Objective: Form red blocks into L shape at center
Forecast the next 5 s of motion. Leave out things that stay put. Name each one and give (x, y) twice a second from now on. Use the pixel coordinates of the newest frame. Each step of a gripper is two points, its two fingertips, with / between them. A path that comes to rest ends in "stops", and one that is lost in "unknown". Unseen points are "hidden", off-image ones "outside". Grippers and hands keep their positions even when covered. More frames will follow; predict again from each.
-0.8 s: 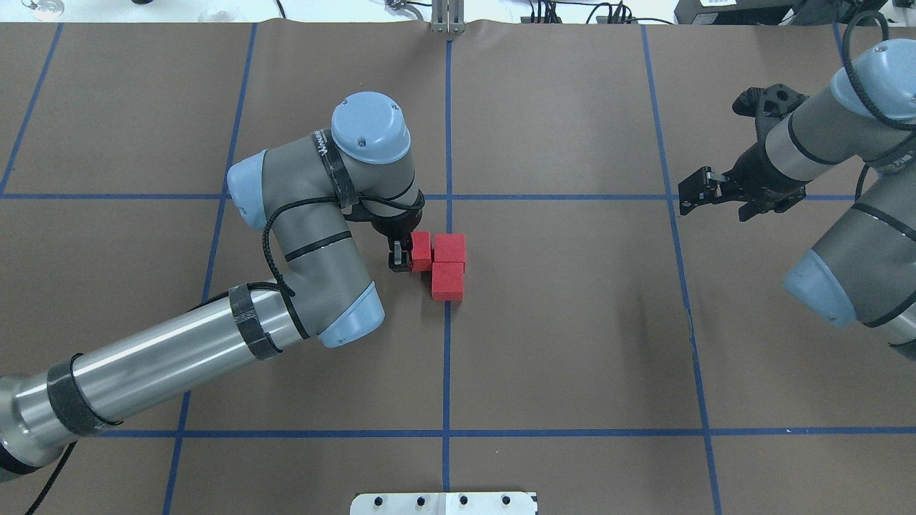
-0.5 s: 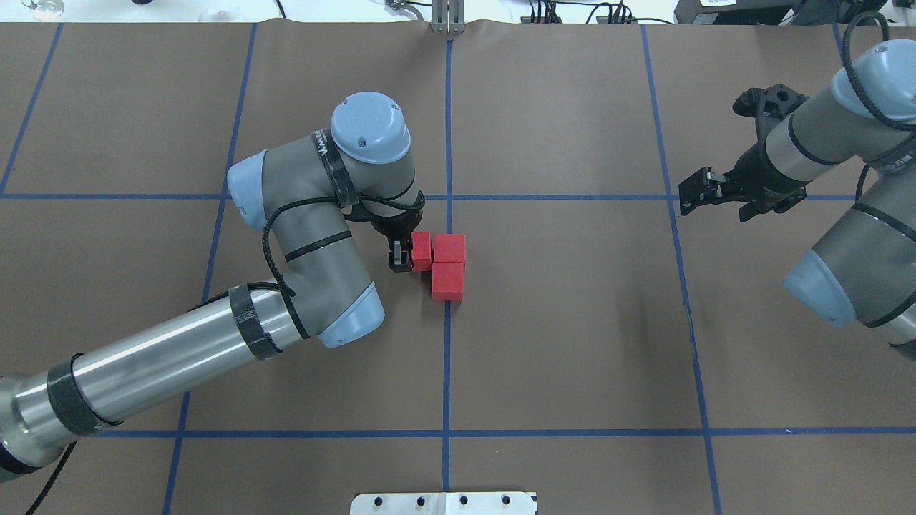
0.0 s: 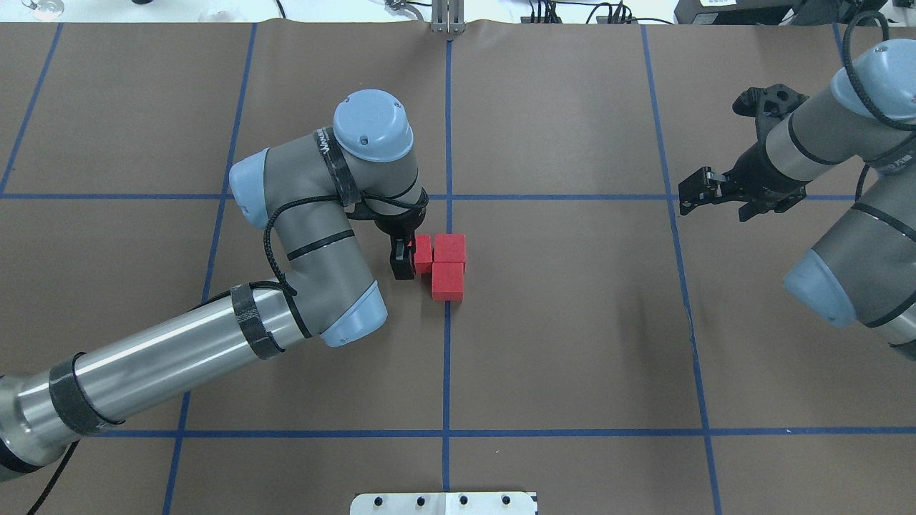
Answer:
robot's left gripper: (409, 270)/(411, 224) (407, 264)/(412, 215) (391, 269)/(399, 221) (379, 278)/(387, 230) (381, 289)/(390, 242) (383, 295)/(392, 248) (386, 299)/(395, 252) (389, 301)/(399, 254) (388, 301)/(398, 254) (378, 291)/(391, 241) (267, 281)/(305, 233)
robot's right gripper: (684, 211)/(739, 216) (684, 210)/(738, 215) (682, 209)/(737, 214) (682, 209)/(737, 214) (683, 209)/(737, 214) (683, 209)/(737, 214) (683, 210)/(738, 215) (683, 209)/(738, 215) (683, 209)/(737, 214) (682, 208)/(737, 213) (707, 183)/(762, 189)

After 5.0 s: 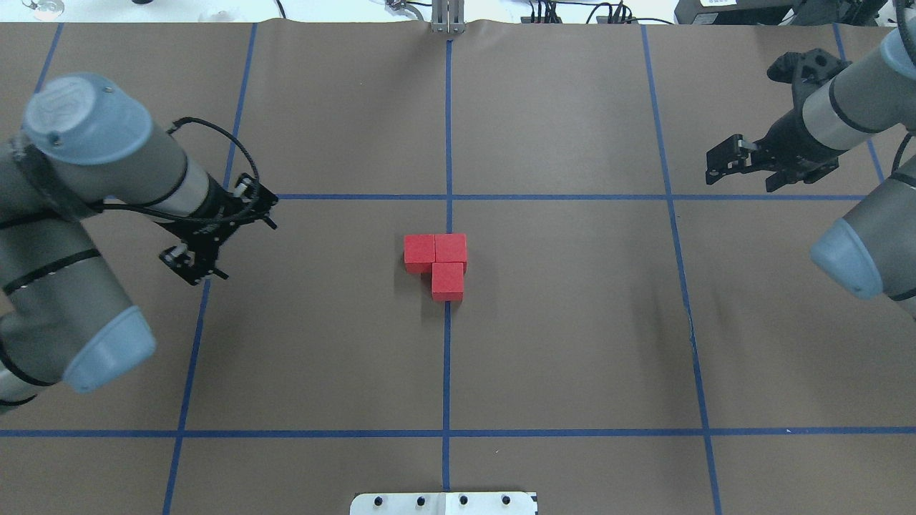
robot's left gripper: (255, 278)/(295, 231) (91, 221)/(149, 189) outside outside outside outside outside stops
robot's right gripper: (710, 181)/(766, 187) (796, 152)/(853, 157) (902, 149)/outside outside outside outside outside outside stops

